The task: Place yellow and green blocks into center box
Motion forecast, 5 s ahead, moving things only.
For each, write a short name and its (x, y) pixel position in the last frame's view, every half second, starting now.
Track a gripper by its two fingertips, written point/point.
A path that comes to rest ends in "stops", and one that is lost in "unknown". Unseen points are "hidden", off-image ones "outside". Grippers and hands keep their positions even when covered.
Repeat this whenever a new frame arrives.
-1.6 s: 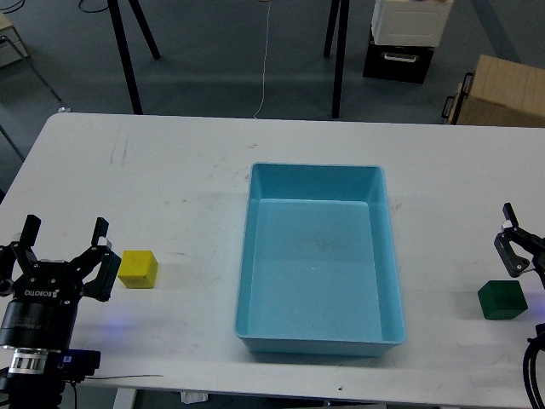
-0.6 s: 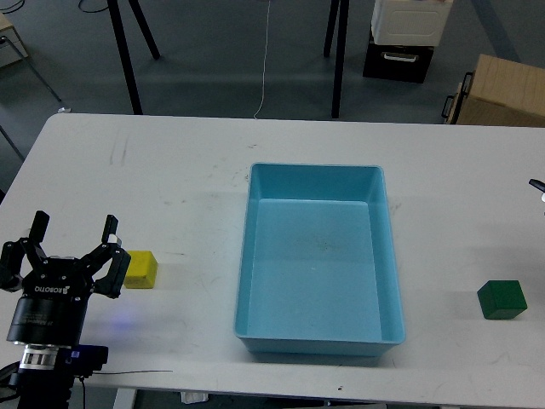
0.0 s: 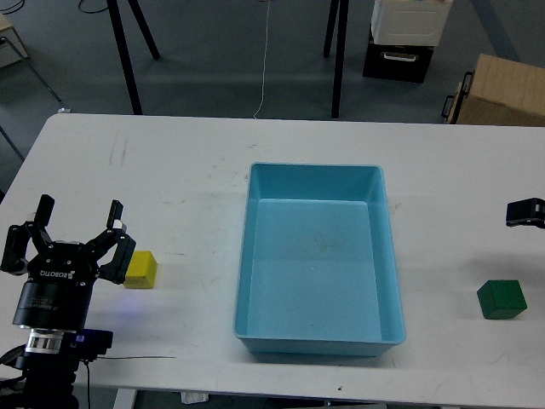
green block: (502, 300) (502, 300) (502, 298) (485, 273) (359, 224) (329, 282) (325, 283) stops
robot's left gripper: (56, 197)/(120, 204) (59, 200)/(123, 207) (66, 203)/(128, 211) (68, 207)/(130, 215) (69, 208)/(131, 215) (69, 207)/(130, 214) (69, 206)/(131, 214) (70, 207)/(132, 214) (77, 207)/(137, 215) (75, 193)/(136, 202) (59, 175)/(123, 183)
robot's right gripper: (509, 210)/outside (473, 277)/(525, 281) (480, 295)/(501, 296) (480, 245)/(480, 245) (355, 203)/(355, 203) (318, 268)/(329, 267) (297, 259)/(346, 258) (282, 78)/(315, 122) outside outside outside

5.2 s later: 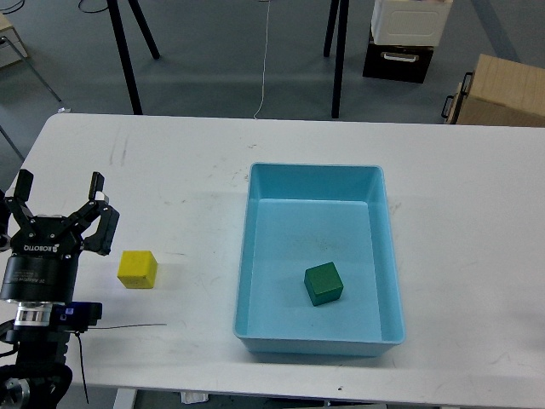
yellow block: (137, 269) (137, 269) (137, 269) (137, 269) (137, 269) (136, 269) (132, 271) (128, 272) (148, 251) (189, 208) (251, 181)
robot's left gripper: (32, 171)/(99, 175) outside/(30, 114) outside/(126, 44) (272, 142)/(233, 159) (199, 236)/(161, 215) (175, 247)/(137, 229) (157, 257)/(118, 241) (143, 270)/(104, 254) (137, 268)/(118, 260) (123, 250)/(123, 250) (252, 175)/(252, 175)

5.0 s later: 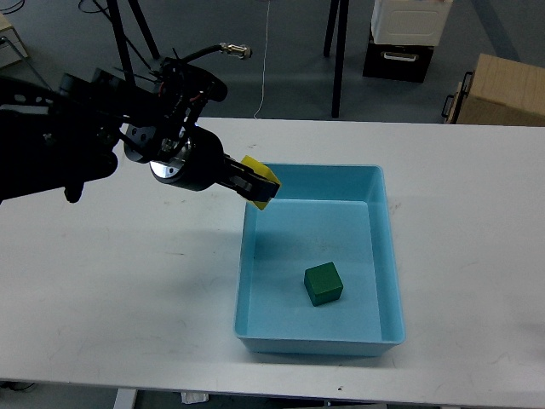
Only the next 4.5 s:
yellow block: (257, 182) (306, 233) (338, 265) (342, 270) (339, 267) (355, 281) (359, 300) (359, 305) stops
robot's left gripper: (258, 177)/(258, 177) (333, 234)/(332, 233) (351, 272)/(318, 245) (364, 280)/(330, 254) (344, 263)/(344, 263) (364, 269)/(327, 244) (370, 228)/(330, 211) outside/(308, 25) outside/(123, 30) (58, 177)/(124, 197)
robot's right gripper: outside outside outside outside outside outside outside outside outside/(534, 220) outside/(538, 254)

